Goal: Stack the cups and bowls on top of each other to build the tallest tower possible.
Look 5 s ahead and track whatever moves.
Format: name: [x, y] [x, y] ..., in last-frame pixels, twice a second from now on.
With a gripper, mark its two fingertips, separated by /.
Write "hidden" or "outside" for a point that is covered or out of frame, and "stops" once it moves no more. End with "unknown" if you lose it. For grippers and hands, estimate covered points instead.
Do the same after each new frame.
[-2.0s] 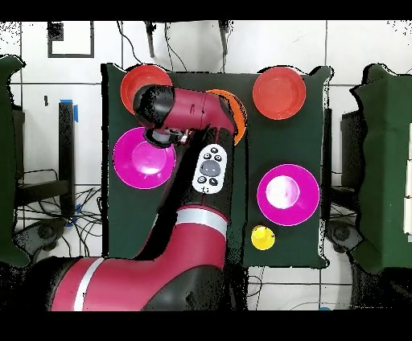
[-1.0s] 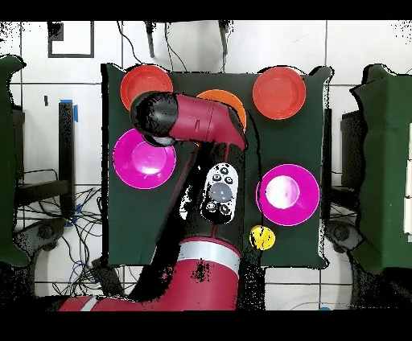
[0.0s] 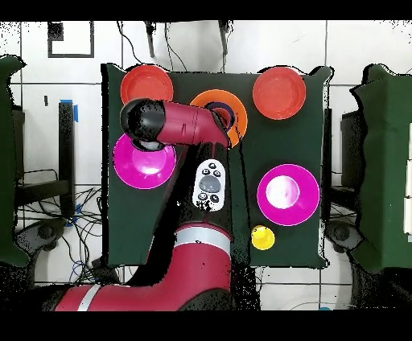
gripper: [157, 131]/[170, 135] [162, 142]/[174, 146] [165, 148]/[177, 151] [166, 148]/[178, 151] [168, 153]/[180, 155] [175, 158]/[175, 158] [175, 158]/[175, 158] [174, 158]/[177, 159] [169, 158]/[181, 160] stops

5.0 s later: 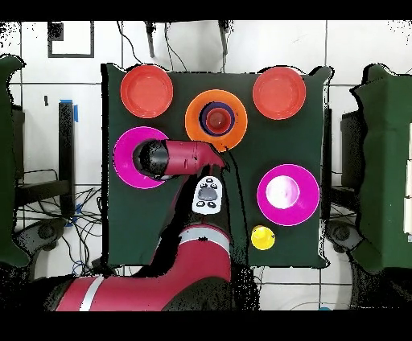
magenta bowl: [145, 158] [147, 158] [147, 158] [147, 157] [149, 152] [150, 145] [144, 147] [142, 150] [139, 153] [137, 152] [135, 150]
gripper: [170, 156]/[182, 158] [176, 157]/[176, 157] [176, 158]/[176, 158] [174, 159]/[174, 159] [174, 158]/[174, 158] [171, 154]/[171, 154] [164, 154]/[164, 154] [160, 158]/[160, 158] [157, 164]/[158, 165] [148, 161]/[161, 162] [148, 159]/[161, 160]

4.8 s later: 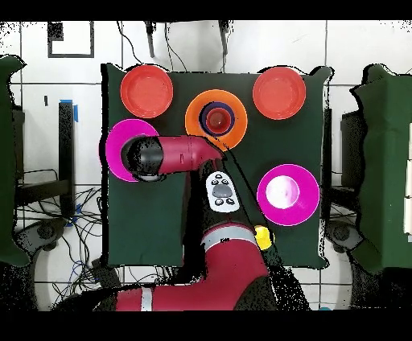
magenta bowl: [135, 150] [136, 150] [138, 151] [142, 155] [144, 157] [142, 157] [135, 156] [130, 156] [134, 154] [152, 147] [151, 139]
gripper: [148, 159]/[161, 160] [150, 160]/[162, 161] [156, 164]/[168, 165] [166, 168]/[178, 170] [170, 163]/[182, 165] [160, 157]/[172, 159] [161, 158]/[161, 158] [157, 159]/[157, 159] [157, 158]/[157, 158] [157, 147]/[157, 147] [154, 135]/[154, 135]

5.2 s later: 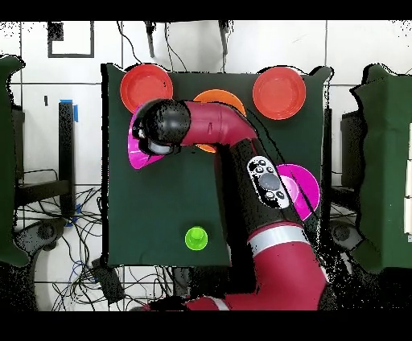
magenta bowl: [148, 136] [148, 134] [147, 132] [147, 134] [147, 139] [145, 145] [143, 148] [149, 148] stops
gripper: [154, 133]/[154, 133] [148, 120]/[148, 120] [155, 116]/[155, 116] [164, 126]/[164, 126] [171, 140]/[171, 140] [169, 159]/[169, 159] [160, 164]/[170, 164] [158, 164]/[170, 165] [163, 159]/[175, 160] [167, 152]/[179, 154] [175, 152]/[187, 155]

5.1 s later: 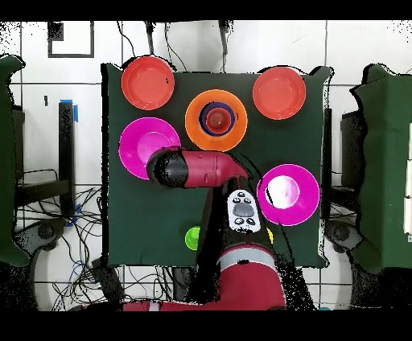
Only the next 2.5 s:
magenta bowl: [149, 148] [151, 148] [156, 148] [159, 149] [155, 147] [151, 145]
gripper: [175, 152]/[187, 155] [179, 157]/[191, 160] [181, 162]/[193, 165] [180, 163]/[192, 166] [177, 160]/[189, 162] [169, 154]/[181, 157]

